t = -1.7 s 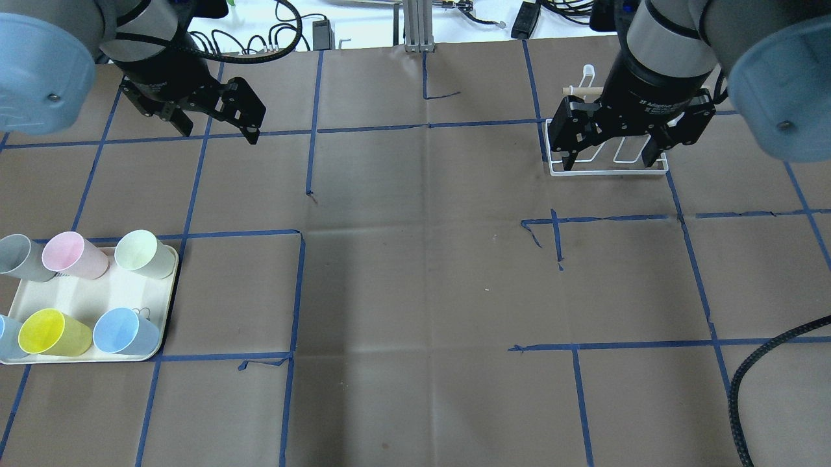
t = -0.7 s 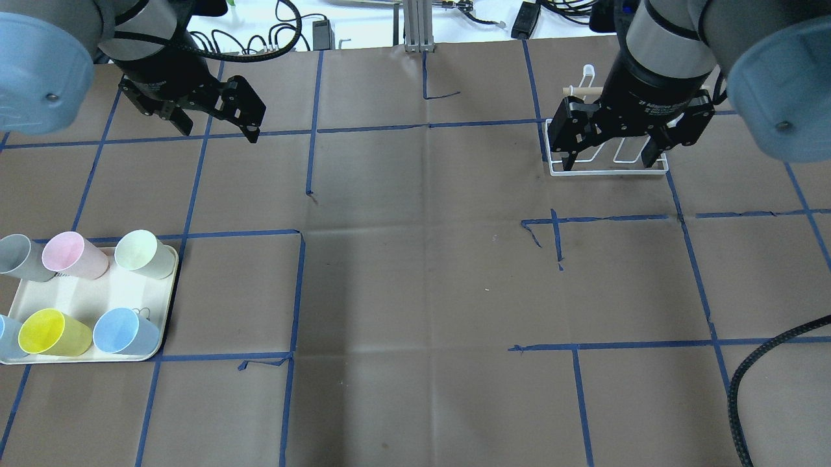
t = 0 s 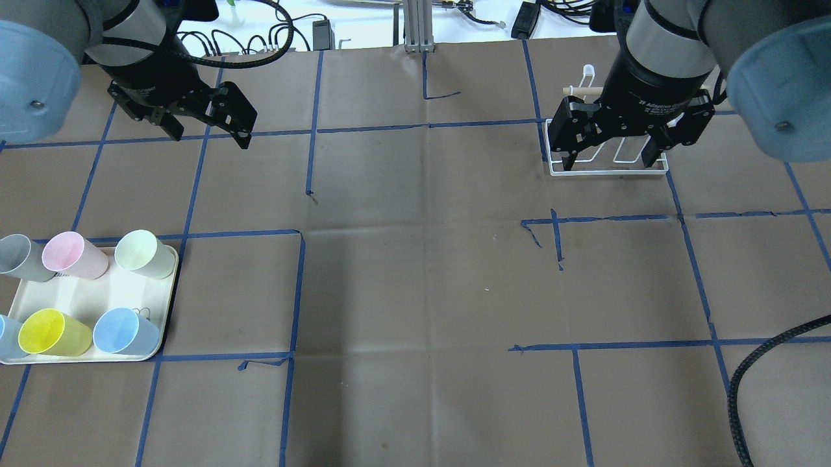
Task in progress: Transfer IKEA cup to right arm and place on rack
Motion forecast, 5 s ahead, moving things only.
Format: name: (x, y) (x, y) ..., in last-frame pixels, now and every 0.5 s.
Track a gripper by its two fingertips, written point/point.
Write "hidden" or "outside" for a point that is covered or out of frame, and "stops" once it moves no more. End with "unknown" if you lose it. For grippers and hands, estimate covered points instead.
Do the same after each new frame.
pale white cup: (145, 254) (145, 254) (145, 254) (145, 254) (145, 254) (145, 254) (145, 254) (140, 252) (132, 248) (108, 223) (78, 169)
robot's left gripper: (182, 137)/(244, 144) (133, 180)/(193, 185) (62, 211)/(119, 213) (70, 219)/(124, 219) (106, 232)/(155, 231) (133, 251)/(178, 249) (140, 258)/(184, 257) (148, 258)/(175, 258) (151, 254)/(152, 254) (125, 220)/(126, 220) (84, 161)/(86, 161)
robot's right gripper: (568, 165)/(640, 163) (568, 165)/(640, 163) (568, 165)/(640, 162) (568, 164)/(640, 162) (567, 164)/(639, 162) (567, 164)/(639, 162) (566, 164)/(638, 162) (566, 165)/(638, 163) (565, 163)/(637, 161) (563, 158)/(635, 157) (502, 86)/(563, 97)

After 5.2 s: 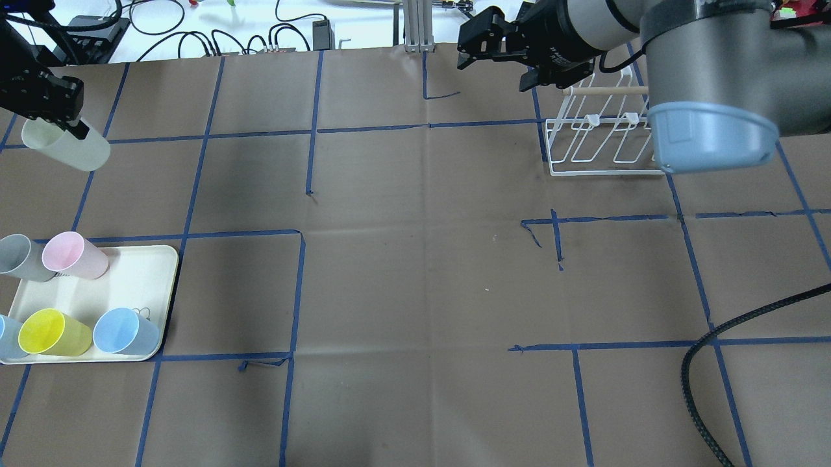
pale white cup: (66, 143) (130, 107) (208, 70) (276, 57) (320, 64) (358, 71) (381, 78) stops
robot's left gripper: (82, 135)/(84, 135) (139, 98)/(140, 98) (219, 64)/(220, 64) (281, 59)/(282, 59) (339, 69)/(340, 69) (359, 77)/(360, 77) (386, 88)/(387, 88) stops
robot's right gripper: (463, 65)/(519, 86) (445, 64)/(484, 108) (454, 95)/(475, 148) (438, 90)/(453, 143) (425, 94)/(440, 146) (426, 86)/(437, 139) (423, 69)/(425, 127) (415, 62)/(416, 119) (402, 55)/(403, 113) (398, 51)/(398, 109) (390, 53)/(391, 111)

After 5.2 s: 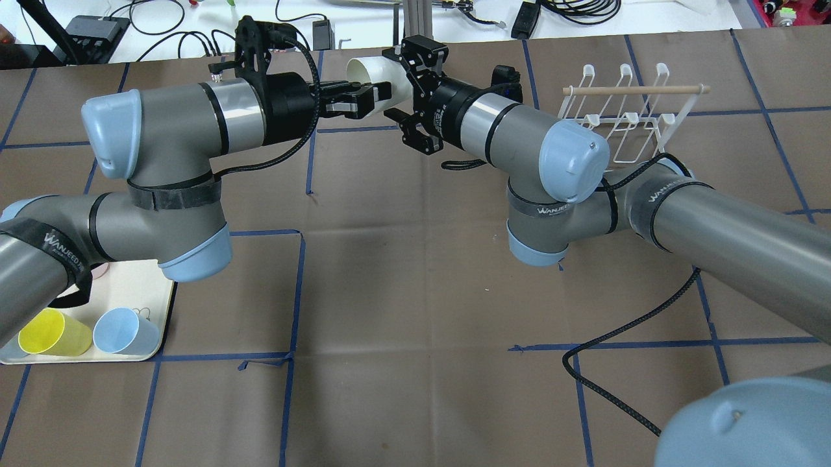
pale white cup: (383, 82) (383, 85) (382, 88) (382, 88) (395, 72) (444, 50) (503, 24) hidden hidden hidden hidden
robot's left gripper: (388, 89)/(390, 89) (388, 88)/(390, 89) (386, 86)/(391, 87) (358, 79)/(395, 86) (308, 90)/(347, 94) (252, 99)/(293, 92) (219, 109)/(266, 93) (187, 129)/(247, 119) (168, 151)/(233, 143) (174, 172)/(239, 167) (121, 218)/(185, 219)
robot's right gripper: (389, 54)/(390, 111) (384, 62)/(385, 106) (384, 63)/(385, 107) (383, 63)/(384, 107) (401, 44)/(403, 87) (445, 20)/(462, 50) outside/(530, 5) outside outside (600, 15)/(637, 10) (578, 20)/(615, 15)

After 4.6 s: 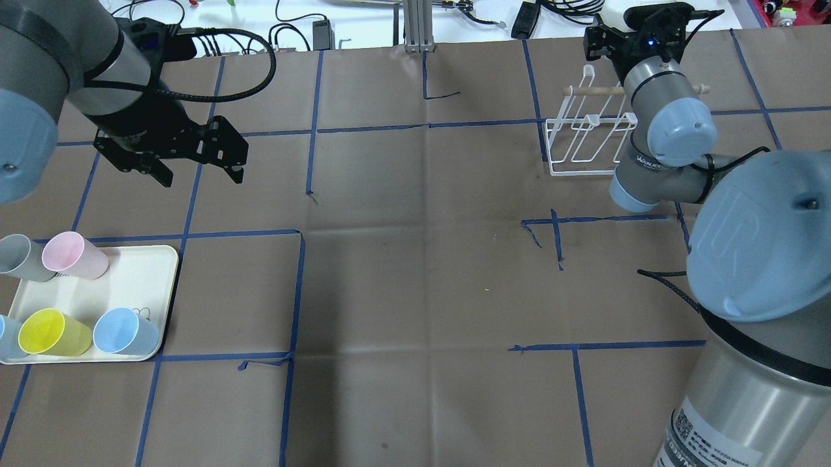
pale white cup: hidden hidden (592, 31) (590, 39) (587, 56) (583, 73) (583, 82) (584, 83) (584, 83) hidden (584, 83)
light blue cup: (126, 332) (126, 332) (126, 332) (126, 332) (126, 332) (126, 332) (126, 332) (126, 332) (125, 331) (107, 319) (75, 281)
robot's left gripper: (171, 182)/(236, 179) (101, 237)/(164, 238) (49, 291)/(108, 293) (63, 304)/(118, 304) (99, 311)/(150, 305) (119, 321)/(167, 315) (123, 335)/(171, 330) (126, 335)/(164, 331) (143, 332)/(146, 332) (127, 319)/(129, 319) (94, 283)/(96, 283)
robot's right gripper: (597, 17)/(635, 13) (574, 22)/(611, 17) (571, 32)/(606, 27) (571, 38)/(606, 34) (570, 43)/(605, 39) (568, 49)/(607, 44) (565, 49)/(614, 43) (568, 24)/(619, 18) outside outside outside/(518, 3)

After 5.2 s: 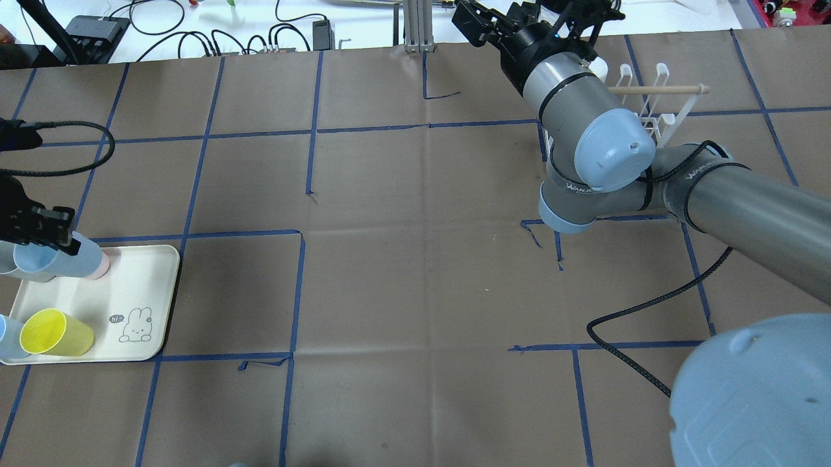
light blue cup: (58, 254) (86, 185) (113, 116) (143, 53) (197, 35) (255, 32) (304, 51) (367, 71) (393, 81) (402, 84) (403, 84)
robot's left gripper: (74, 250)/(76, 250) (41, 174)/(43, 174) (84, 111)/(85, 111) (146, 53)/(147, 53) (201, 42)/(202, 42) (259, 41)/(260, 42) (306, 66)/(307, 66) (375, 89)/(376, 89) (397, 100)/(398, 101) (406, 104)/(407, 105) (406, 103)/(407, 104)
robot's right gripper: outside/(509, 8) (460, 13)/(499, 35) (457, 22)/(486, 55) (458, 34)/(471, 80) (457, 33)/(464, 84) (457, 42)/(464, 93) (457, 44)/(464, 94) (457, 43)/(463, 94) (455, 41)/(456, 94) (426, 50)/(430, 103) (420, 47)/(423, 101)

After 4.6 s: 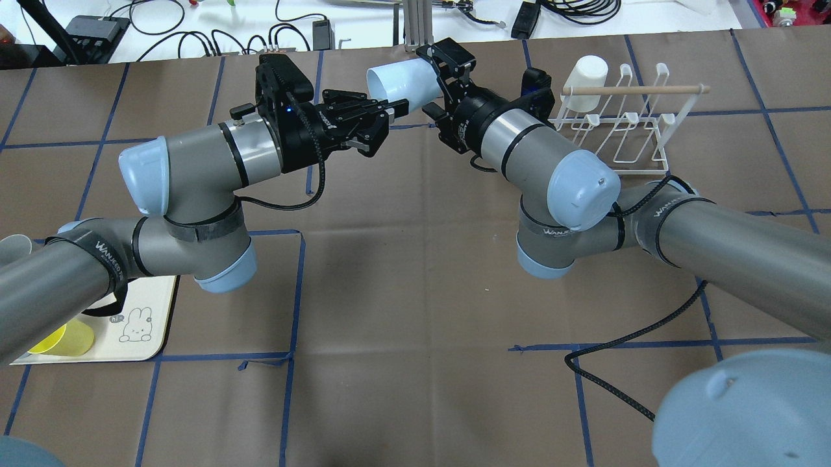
light blue cup: (404, 84) (403, 84) (402, 83) (401, 83) (400, 82) (400, 82) (400, 82) (411, 75) (466, 54) (529, 33) (595, 30)
robot's left gripper: (406, 103)/(407, 105) (406, 102)/(407, 104) (405, 102)/(406, 102) (405, 101)/(406, 102) (404, 100)/(407, 102) (391, 89)/(410, 103) (366, 79)/(402, 104) (301, 59)/(337, 78) (251, 63)/(291, 68) (221, 78)/(266, 72) (208, 116)/(260, 111)
robot's right gripper: (423, 52)/(428, 104) (418, 45)/(420, 99) (411, 43)/(413, 98) (409, 43)/(410, 92) (406, 46)/(408, 88) (405, 49)/(407, 84) (405, 49)/(407, 85) (415, 36)/(420, 70) (472, 13)/(486, 39) outside/(546, 1) outside

